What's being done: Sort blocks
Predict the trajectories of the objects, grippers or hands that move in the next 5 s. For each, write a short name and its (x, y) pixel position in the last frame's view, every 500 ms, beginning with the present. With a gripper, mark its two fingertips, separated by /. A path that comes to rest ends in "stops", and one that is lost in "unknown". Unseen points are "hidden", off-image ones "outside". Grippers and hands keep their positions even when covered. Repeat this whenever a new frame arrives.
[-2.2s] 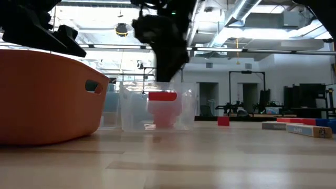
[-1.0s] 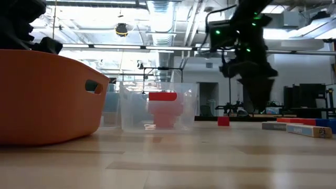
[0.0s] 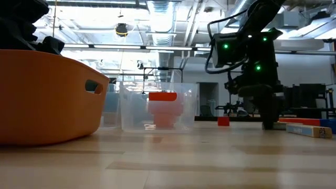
greyish wooden block: (277, 126) (200, 81) (137, 28) (112, 23) (92, 18) hidden hidden hidden hidden hidden hidden
robot's left gripper: (70, 67)/(50, 64) (70, 61)/(49, 56) (102, 49)/(92, 44) (110, 48)/(102, 40) (110, 43)/(108, 40) (73, 80)/(71, 77) (69, 117)/(66, 116) (93, 80)/(88, 78) (103, 56)/(96, 51) (100, 57)/(93, 53) (96, 62)/(86, 59)
robot's right gripper: (265, 131)/(266, 130) (186, 70)/(187, 71) (134, 11)/(134, 13) (94, 7)/(95, 8) (91, 12)/(94, 16) (149, 64)/(153, 65) (179, 61)/(181, 64) (245, 89)/(249, 88) (271, 109)/(280, 106) (271, 114)/(266, 112) (286, 122)/(278, 120)

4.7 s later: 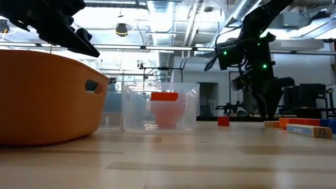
tan wooden block: (275, 124) (274, 124) (255, 115) hidden hidden hidden hidden hidden hidden hidden (151, 80)
robot's left gripper: (99, 55)/(90, 51) (99, 59)/(89, 55) (95, 56)/(85, 53) (99, 54)/(90, 51) (102, 57)/(96, 55) (102, 50)/(97, 47) (101, 50)/(95, 46) (92, 54)/(85, 49) (92, 53)/(86, 48) (91, 55)/(84, 49) (89, 58)/(82, 53)
robot's right gripper: (273, 119)/(266, 117) (283, 126)/(274, 125) (270, 126)/(268, 126) (206, 70)/(206, 70) (147, 34)/(147, 34) (149, 71)/(151, 74) (134, 95)/(141, 99) (144, 112)/(149, 112) (140, 123)/(145, 122) (147, 121)/(147, 121) (150, 101)/(150, 101)

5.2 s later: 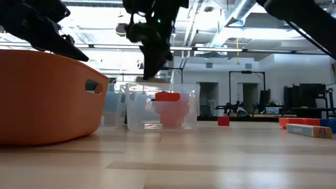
tan wooden block: (151, 80) (154, 123) (154, 123) (158, 124) (172, 124) (176, 124) (174, 124) (163, 123) stops
clear plastic bin: (163, 107) (163, 107) (163, 107) (167, 107) (178, 107) (183, 107) (181, 107) (173, 107) stops
long red brick: (172, 102) (174, 101) (175, 101) (179, 102) (191, 102) (193, 102) (191, 103) (182, 103) stops
red brick: (172, 119) (172, 119) (174, 119) (179, 119) (192, 119) (194, 119) (192, 119) (183, 119) (180, 119) stops
robot's left gripper: (88, 59)/(81, 56) (86, 61)/(79, 57) (86, 61)/(78, 58) (85, 62)/(77, 59) (84, 64)/(76, 61) (84, 64)/(76, 61) (84, 63)/(75, 60) (83, 64)/(73, 61) (83, 63)/(73, 60) (82, 63)/(72, 59) (81, 63)/(70, 58)
robot's right gripper: (146, 79)/(146, 79) (121, 61)/(122, 61) (141, 86)/(142, 89) (149, 109)/(147, 109) (162, 123)/(157, 121) (159, 96)/(156, 95) (178, 112)/(169, 112) (157, 115)/(150, 110) (164, 103)/(158, 101) (156, 106)/(159, 106) (150, 107)/(164, 109)

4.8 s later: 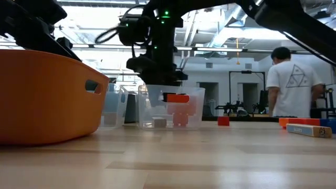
tan wooden block: (160, 122) (161, 123) (154, 123) (151, 122) (150, 122) (150, 122) (155, 108) (132, 81) (97, 79) hidden hidden
clear plastic bin: (171, 107) (171, 107) (161, 108) stops
long red brick: (181, 103) (181, 103) (174, 103) (172, 103) (167, 118) stops
red brick: (180, 119) (180, 119) (173, 118) (172, 118) (171, 114) (169, 113) (169, 110) hidden hidden hidden hidden
robot's left gripper: (81, 63)/(71, 58) (80, 63)/(68, 58) (79, 64)/(68, 58) (76, 64)/(64, 58) (76, 66)/(63, 60) (76, 65)/(63, 59) (77, 63)/(64, 57) (80, 62)/(69, 57) (82, 58)/(71, 51) (79, 63)/(71, 56) (81, 57)/(72, 51)
robot's right gripper: (154, 106)/(165, 107) (151, 120)/(166, 122) (147, 127)/(155, 127) (144, 117)/(148, 118) (134, 121)/(149, 122) (147, 129)/(153, 129) (144, 109)/(145, 109) (131, 79)/(132, 79) (89, 60)/(90, 61) (84, 61)/(94, 69) (162, 65)/(168, 66)

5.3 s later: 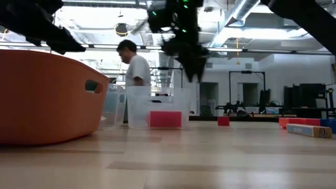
small red brick: (287, 123) (287, 123) (287, 123) (286, 124) (252, 104) (195, 80) (160, 88) (158, 108) hidden hidden hidden
long red brick: (303, 124) (303, 124) (303, 124) (303, 124) (303, 124) (303, 124) (303, 124) (303, 124) (303, 124) (303, 124) (295, 124)
robot's left gripper: (85, 50)/(75, 43) (75, 66)/(62, 57) (72, 61)/(59, 49) (70, 64)/(56, 53) (69, 65)/(55, 55) (78, 63)/(69, 54) (78, 63)/(68, 55) (74, 69)/(63, 61) (64, 78)/(51, 70) stops
robot's right gripper: (193, 82)/(198, 80) (231, 94)/(238, 93) (288, 114)/(280, 111) (299, 129)/(287, 125) (284, 125)/(281, 124) (186, 66)/(187, 67) (158, 87)/(161, 89) (194, 71)/(198, 72) (249, 102)/(257, 99) (292, 114)/(302, 109) (285, 131)/(295, 128)

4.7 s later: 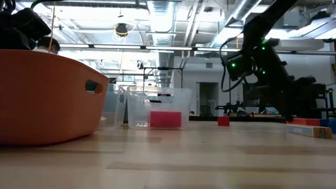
long red brick: (303, 124) (289, 124) (260, 107) (231, 91) (202, 66) (173, 38) (150, 17) (151, 23) (156, 39) (158, 56) (161, 103)
robot's left gripper: (64, 78)/(52, 70) (66, 75)/(53, 67) (67, 72)/(54, 64) (67, 72)/(54, 65) (68, 72)/(55, 65) (68, 72)/(56, 65) (68, 72)/(56, 65) (68, 72)/(56, 65) (81, 51)/(72, 47) (90, 41)/(87, 38) (94, 46)/(90, 41)
robot's right gripper: (294, 122)/(305, 118) (282, 132)/(291, 129) (270, 130)/(273, 129) (231, 97)/(231, 97) (150, 32)/(150, 32) (144, 11)/(144, 11) (143, 9)/(143, 9) (143, 20)/(143, 20) (148, 32)/(148, 32) (152, 54)/(152, 54) (157, 87)/(157, 87)

